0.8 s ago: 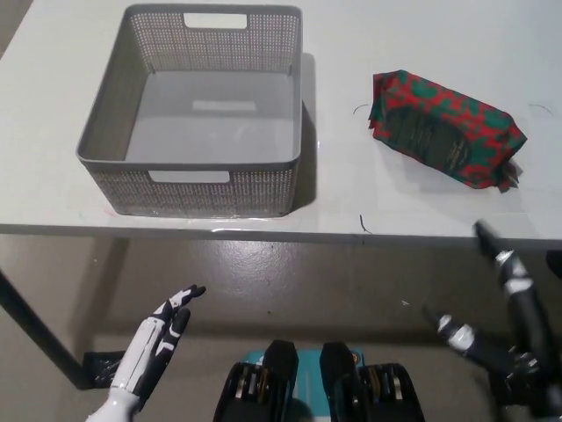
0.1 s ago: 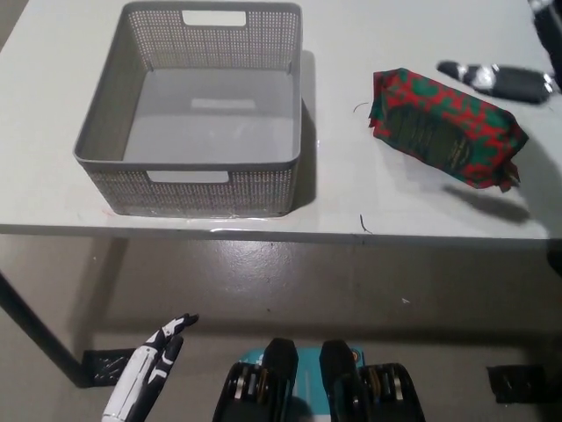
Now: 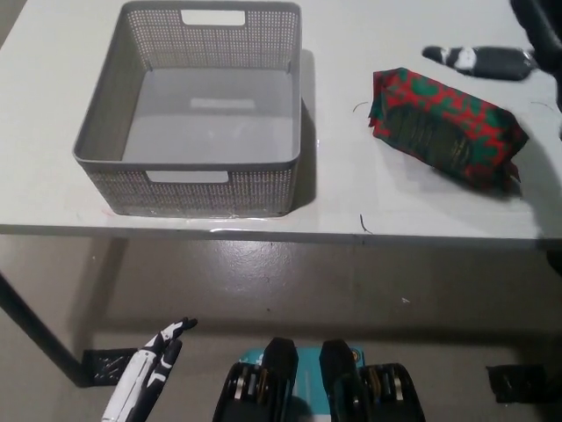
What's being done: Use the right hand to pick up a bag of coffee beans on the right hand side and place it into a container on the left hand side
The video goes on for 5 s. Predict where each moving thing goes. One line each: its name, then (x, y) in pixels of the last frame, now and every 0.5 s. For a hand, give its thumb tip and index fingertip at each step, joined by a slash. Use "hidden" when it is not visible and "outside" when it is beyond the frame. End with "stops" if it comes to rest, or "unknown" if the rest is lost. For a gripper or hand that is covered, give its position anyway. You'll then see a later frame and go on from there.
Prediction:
red and green coffee bag: (448, 128) (448, 128) (448, 128) (449, 129) (447, 130) (442, 122) (414, 58) (330, 14) (197, 5) (165, 134) (172, 136)
left robot hand: (178, 341)/(197, 321) (171, 360)/(189, 339) (166, 371)/(184, 351) (163, 366)/(182, 345) (166, 349)/(185, 328) (168, 345)/(188, 325) (180, 348)/(197, 329) (192, 347)/(204, 328) (209, 344)/(218, 321) (216, 347)/(224, 324) (218, 350)/(226, 326)
right robot hand: (423, 52)/(483, 0) (417, 69)/(458, 12) (416, 87)/(440, 30) (432, 141)/(455, 90) (435, 156)/(456, 109) (435, 146)/(456, 91) (410, 86)/(437, 32) outside outside (134, 14)/(162, 0) (206, 7)/(246, 0)

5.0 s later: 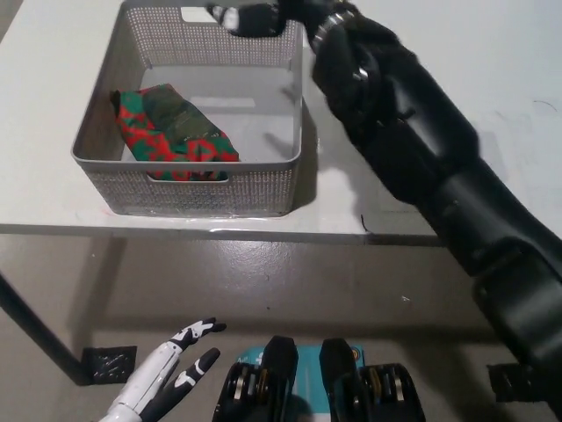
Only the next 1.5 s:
left robot hand: (218, 350)/(226, 326) (219, 349)/(228, 327) (221, 347)/(230, 327) (214, 336)/(225, 316)
right robot hand: (206, 7)/(246, 0) (335, 178)/(377, 124) (398, 339)/(436, 279) (412, 380)/(442, 326)

